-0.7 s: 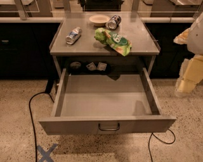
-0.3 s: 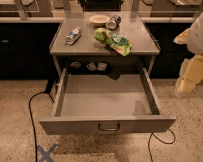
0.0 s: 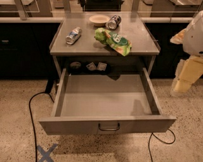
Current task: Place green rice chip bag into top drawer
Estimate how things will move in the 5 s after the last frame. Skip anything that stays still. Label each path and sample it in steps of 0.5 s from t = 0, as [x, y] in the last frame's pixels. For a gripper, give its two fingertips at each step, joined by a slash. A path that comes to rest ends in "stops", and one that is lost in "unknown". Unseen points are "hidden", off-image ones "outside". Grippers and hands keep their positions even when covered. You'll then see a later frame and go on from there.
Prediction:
green rice chip bag: [113, 41] [113, 41] [113, 41] [113, 41] [113, 41] [113, 41] [113, 41] [111, 46] [108, 51] [105, 57] [102, 68]
robot gripper with yellow fingers: [175, 95]/[171, 40] [147, 84]/[148, 37] [129, 72]/[132, 34] [118, 59]/[122, 31] [114, 54]/[119, 31] [110, 54]/[116, 33] [108, 55]/[114, 36] [108, 54]/[112, 41] [108, 54]/[110, 45] [106, 56]/[107, 51] [103, 67]/[104, 61]

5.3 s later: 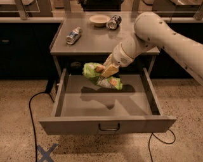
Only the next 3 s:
green rice chip bag: [102, 76] [103, 83] [105, 85] [106, 89] [107, 94] stops
robot gripper with yellow fingers: [102, 76]/[103, 70] [104, 83]/[104, 77] [105, 84]/[105, 79] [105, 88]/[105, 83] [107, 94]/[106, 89] stops

